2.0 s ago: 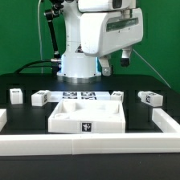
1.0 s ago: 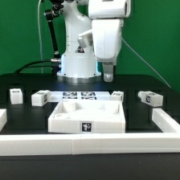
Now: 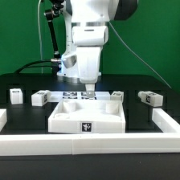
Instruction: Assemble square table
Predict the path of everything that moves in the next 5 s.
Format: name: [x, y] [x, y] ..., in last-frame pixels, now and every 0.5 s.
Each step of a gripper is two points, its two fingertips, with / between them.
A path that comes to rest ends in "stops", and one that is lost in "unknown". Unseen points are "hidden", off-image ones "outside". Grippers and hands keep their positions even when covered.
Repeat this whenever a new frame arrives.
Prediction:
white square tabletop: [88, 116] [88, 116] [88, 116] [87, 118] [94, 119] [101, 120] [105, 121] [120, 124] [123, 124] [127, 124] [127, 124]
gripper: [91, 97]/[92, 90] [89, 104]/[90, 96] [88, 114]/[90, 106] [88, 111]/[89, 108] [89, 110]/[89, 109] [92, 112]/[92, 111] [97, 113]/[97, 113] [115, 115]/[114, 114] [118, 115]/[118, 115] [118, 115]/[116, 107] [128, 91]/[133, 86]

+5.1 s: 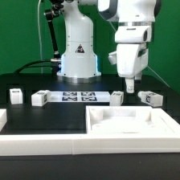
gripper: [132, 91]/[137, 86] [131, 92]/[139, 87] [134, 91]/[150, 87] [144, 91]/[163, 87] [147, 93]/[165, 89] [143, 91]/[162, 88] [144, 91]/[163, 87] [146, 93]/[164, 90] [147, 98]/[165, 93] [149, 102]/[166, 98] [151, 102]/[163, 98]

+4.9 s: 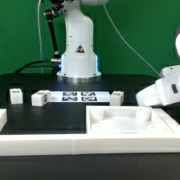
white table leg with tags: [151, 98] [150, 98] hidden hidden hidden [134, 80] [133, 75] [138, 79] [147, 84] [148, 87] [152, 94]
gripper: [149, 102]/[165, 98] [152, 101]/[160, 99] [142, 86]/[151, 83] [134, 81]/[143, 78] [131, 75]/[141, 71] [131, 77]/[141, 74] [129, 67]/[140, 65] [132, 71]/[143, 68] [142, 76]/[154, 73] [146, 81]/[159, 78] [143, 85]/[155, 83]

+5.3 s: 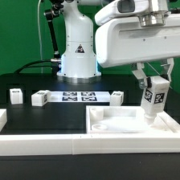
white table leg with tags: [155, 98] [162, 101] [161, 104] [160, 104] [160, 104] [161, 103] [161, 105] [160, 108] [160, 111] stops
gripper: [148, 87]/[161, 85] [158, 91]/[170, 88] [157, 92]/[169, 90] [156, 93]/[168, 91] [158, 93]/[170, 91] [157, 92]/[169, 90] [156, 93]/[168, 91] [155, 99]/[167, 98] [154, 100]/[166, 98] [147, 101]/[173, 97] [144, 98]/[172, 95]

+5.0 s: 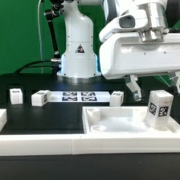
white square tabletop: [125, 125] [125, 125] [125, 125] [125, 125] [125, 125] [125, 125] [125, 125] [126, 125] [130, 125] stops
gripper: [144, 98]/[172, 95] [146, 96]/[174, 92] [143, 99]/[170, 92] [148, 101]/[175, 92] [148, 102]/[176, 94] [149, 106]/[177, 98] [154, 107]/[169, 102] [156, 106]/[169, 103] [155, 105]/[171, 104] [153, 103]/[168, 105] [154, 102]/[165, 106]

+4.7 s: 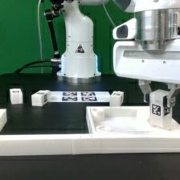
gripper: [153, 103]/[166, 105] [155, 102]/[165, 106] [157, 102]/[165, 106] [154, 101]/outside [151, 103]/outside [150, 105]/outside [149, 107]/[178, 102] [157, 106]/[171, 103] [155, 106]/[170, 105] [153, 105]/[168, 106] [157, 104]/[167, 107]

